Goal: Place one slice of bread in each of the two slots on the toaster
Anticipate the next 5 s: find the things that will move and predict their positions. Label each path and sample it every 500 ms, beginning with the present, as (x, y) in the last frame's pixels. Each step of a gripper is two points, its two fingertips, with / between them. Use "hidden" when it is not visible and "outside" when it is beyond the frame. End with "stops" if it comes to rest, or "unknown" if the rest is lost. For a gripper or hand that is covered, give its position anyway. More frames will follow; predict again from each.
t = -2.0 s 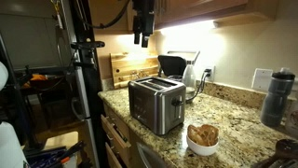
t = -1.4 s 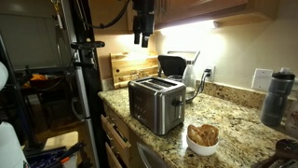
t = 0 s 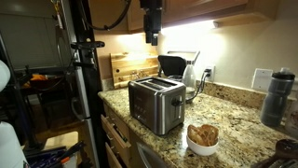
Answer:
gripper: (155, 45)/(150, 43) (154, 50)/(154, 47) (155, 60)/(160, 55) (159, 65)/(167, 60) (159, 65)/(171, 60) (167, 70)/(180, 63) (177, 80)/(192, 72) (174, 95)/(190, 87) (167, 107)/(184, 100) (164, 112)/(182, 106) (165, 115)/(184, 109)

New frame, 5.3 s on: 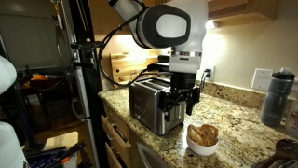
brown bread slice: (198, 137) (198, 137) (198, 137) (199, 137) (199, 138) (199, 138) (202, 136) (207, 132) (209, 130) (206, 130) (200, 128)
brown bread slice: (207, 135) (207, 135) (207, 135) (207, 135) (207, 135) (209, 136) (210, 134) (215, 133) (218, 132) (215, 135) (209, 139)
gripper: (168, 121)/(188, 115) (178, 124)/(197, 118) (185, 127)/(203, 121) (188, 129)/(206, 124) (193, 131)/(202, 128) (196, 129)/(198, 129) (200, 127)/(202, 126) (205, 120)/(207, 119) (205, 119)/(207, 118) (203, 119)/(206, 118) (196, 119)/(199, 118)

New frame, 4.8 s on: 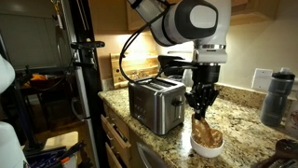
brown bread slice: (202, 131) (198, 123) (191, 97) (179, 78) (171, 70) (164, 66) (162, 69) (161, 71) (160, 72) (160, 72) hidden
gripper: (198, 120)/(201, 119) (194, 112)/(197, 112) (186, 85)/(189, 84) (175, 67)/(177, 66) (165, 56)/(167, 56) (159, 56)/(161, 55) (159, 61)/(161, 61) (158, 64)/(159, 63) (158, 64)/(159, 63) (157, 65)/(158, 64) (157, 65)/(162, 63)

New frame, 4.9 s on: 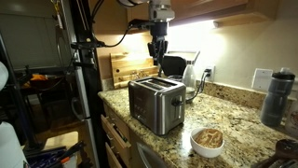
gripper: (157, 65)/(161, 63) (157, 65)/(166, 61) (162, 67)/(174, 65) (165, 73)/(180, 71) (170, 85)/(188, 83) (171, 87)/(188, 85) (173, 90)/(189, 88) (178, 98)/(194, 96) (181, 106)/(199, 105) (187, 114)/(205, 112) (192, 120)/(210, 119)

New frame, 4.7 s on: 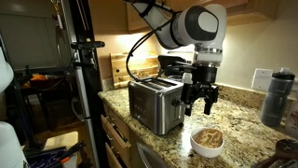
gripper: (189, 116)/(206, 114) (194, 122)/(211, 120) (200, 124)/(216, 123) (204, 128)/(220, 126) (205, 129)/(222, 127) (205, 131)/(222, 129) (206, 133)/(223, 132) (207, 134)/(224, 132) (210, 136)/(221, 135) (214, 136)/(218, 136) (216, 135)/(219, 135)

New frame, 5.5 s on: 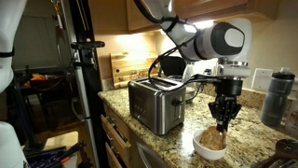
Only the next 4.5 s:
brown bread slice: (214, 139) (217, 130) (218, 122) (215, 111) (201, 96) (187, 83) (177, 75) (172, 75) (168, 75) (163, 73)
gripper: (221, 132)/(223, 131) (223, 123)/(226, 122) (223, 114)/(226, 113) (222, 100)/(225, 100) (205, 85)/(208, 85) (190, 72)/(193, 71) (179, 63)/(182, 62) (174, 65)/(177, 64) (171, 66)/(173, 65) (166, 64)/(169, 63)

